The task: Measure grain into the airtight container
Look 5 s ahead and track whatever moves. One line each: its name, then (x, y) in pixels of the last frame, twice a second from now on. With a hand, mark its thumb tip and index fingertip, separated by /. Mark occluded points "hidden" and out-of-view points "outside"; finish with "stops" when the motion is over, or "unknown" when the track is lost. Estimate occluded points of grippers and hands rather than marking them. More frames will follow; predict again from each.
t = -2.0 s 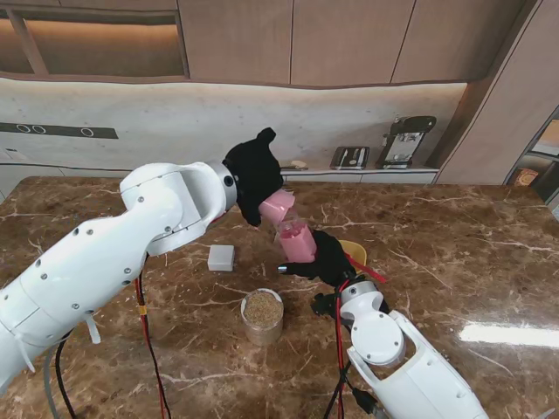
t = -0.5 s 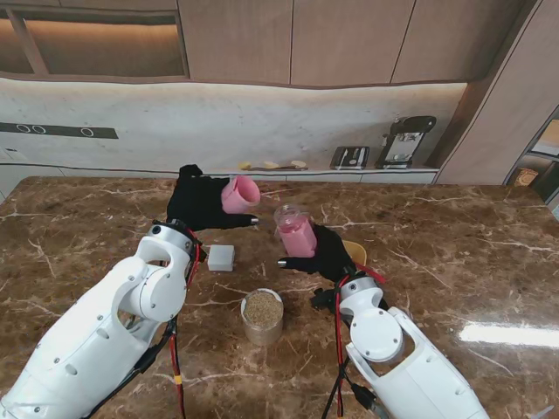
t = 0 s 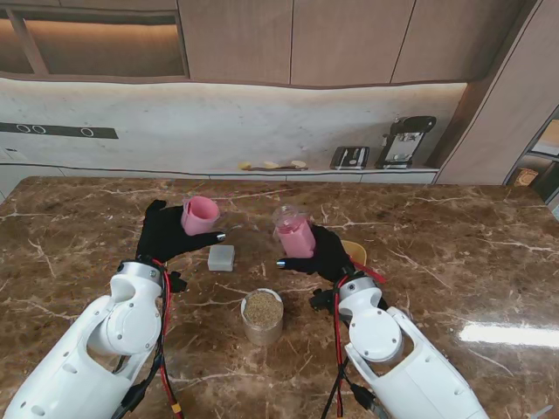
pink measuring cup: (200, 216) (156, 243) (129, 264) (130, 275) (130, 283) (129, 284) (127, 285) (127, 283) stops
pink and clear airtight container: (294, 233) (289, 235) (281, 242) (277, 244) (273, 247) (271, 249) (268, 250) stops
left robot hand: (224, 236)/(163, 203) (182, 260)/(132, 224) (158, 278)/(114, 250) (156, 290)/(115, 264) (154, 298)/(117, 273) (153, 300)/(117, 271) (151, 301)/(117, 270) (148, 297)/(118, 268) (148, 294)/(119, 267) (152, 293)/(119, 267) (152, 293)/(118, 269)
right robot hand: (277, 263)/(305, 226) (272, 266)/(299, 228) (266, 273)/(291, 233) (263, 276)/(287, 235) (261, 278)/(284, 237) (259, 280)/(281, 238) (258, 281)/(278, 238) stops

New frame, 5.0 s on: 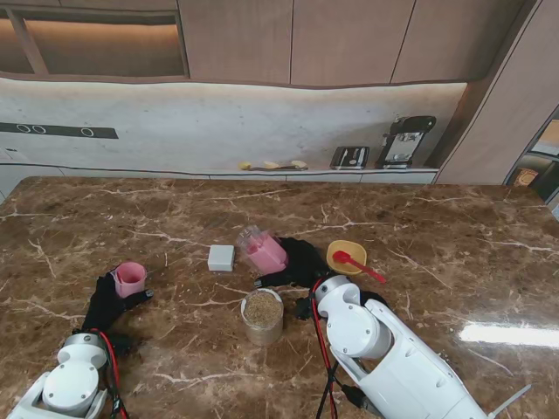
pink measuring cup: (129, 280) (128, 278) (125, 277) (118, 279) (113, 282) (113, 284) stops
pink and clear airtight container: (264, 251) (261, 251) (259, 251) (258, 251) (258, 250) (258, 250) (258, 249) (259, 248) (260, 246) (264, 245) (271, 242)
left robot hand: (152, 293)/(118, 269) (147, 291)/(120, 263) (144, 290)/(116, 262) (140, 294)/(110, 264) (136, 298)/(106, 266) (134, 302)/(105, 267) (134, 305)/(103, 268) (132, 310)/(101, 271) (130, 316)/(98, 273) (121, 311)/(98, 260) (113, 301)/(95, 245)
right robot hand: (254, 283)/(274, 238) (253, 283)/(272, 238) (251, 284)/(269, 238) (250, 283)/(268, 237) (250, 282)/(268, 237) (250, 282)/(268, 236) (250, 281)/(268, 235) (251, 279)/(269, 234) (252, 278)/(270, 233) (253, 276)/(274, 232) (258, 273)/(282, 229)

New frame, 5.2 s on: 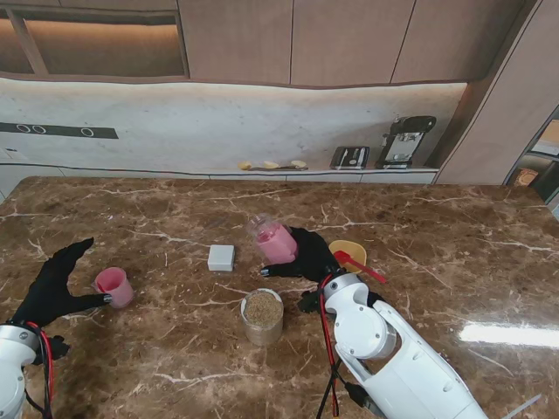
pink and clear airtight container: (274, 240) (287, 232) (302, 227) (315, 222) (323, 217) (327, 216) (329, 216) stops
left robot hand: (111, 298)/(93, 239) (125, 282)/(118, 217) (172, 257)/(176, 208) (211, 271)/(217, 230) (219, 272)/(230, 232) (225, 269)/(236, 231) (223, 272)/(235, 236) (221, 274)/(233, 241) (223, 272)/(233, 239) stops
right robot hand: (261, 271)/(285, 228) (272, 263)/(298, 221) (285, 258)/(314, 218) (294, 251)/(328, 215) (301, 247)/(336, 211) (304, 245)/(340, 211) (306, 244)/(342, 210) stops

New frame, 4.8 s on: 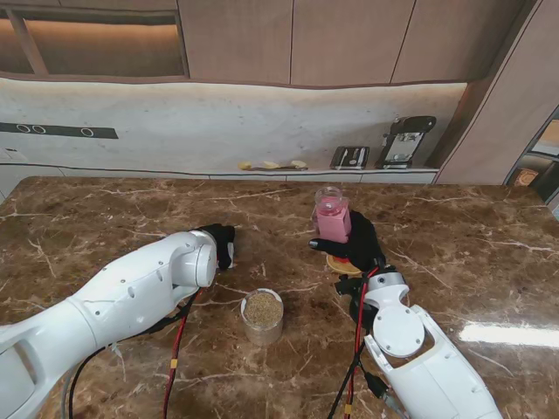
pink and clear airtight container: (332, 216) (332, 216) (333, 216) (333, 216) (331, 216) (321, 222) (313, 228) stops
white square lid: (221, 256) (222, 256) (223, 256) (224, 244) (247, 210) (270, 193) (290, 190) (299, 201) (305, 207) stops
left robot hand: (224, 268)/(233, 237) (225, 269)/(234, 238) (226, 269)/(235, 238) (226, 259)/(235, 225) (250, 226)/(260, 192) (273, 208)/(285, 174) (291, 207)/(308, 173) (298, 217)/(318, 184) (304, 223)/(325, 191) stops
right robot hand: (309, 244)/(345, 211) (310, 243)/(345, 211) (310, 243)/(346, 211) (310, 243)/(346, 211) (308, 244)/(344, 212) (301, 251)/(334, 217) (294, 257)/(326, 220) stops

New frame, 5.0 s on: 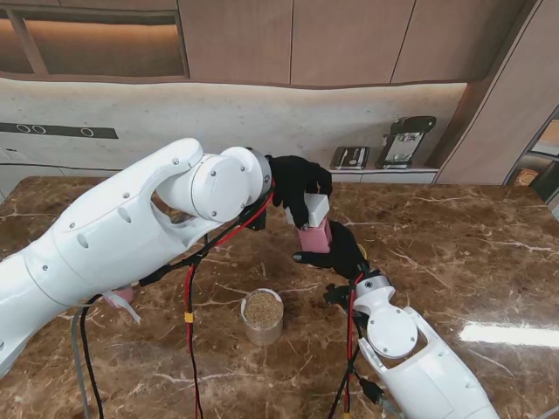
left robot hand: (304, 228)/(328, 194) (309, 227)/(333, 192) (306, 227)/(337, 194) (305, 229)/(345, 193) (314, 225)/(340, 184) (324, 217)/(335, 182) (330, 212)/(332, 181) (325, 221)/(338, 189) (312, 227)/(341, 194) (306, 231)/(349, 188) (298, 225)/(345, 188)

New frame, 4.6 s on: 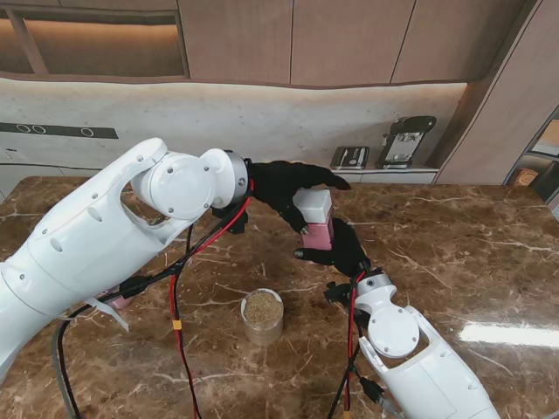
left robot hand: (305, 231)/(350, 188) (297, 223)/(343, 188) (290, 215)/(336, 188) (311, 210)/(330, 174) (326, 208)/(328, 165) (324, 217)/(340, 170) (315, 221)/(340, 177) (314, 226)/(333, 184) (313, 225)/(328, 185) (313, 223)/(322, 186) (321, 221)/(320, 183)

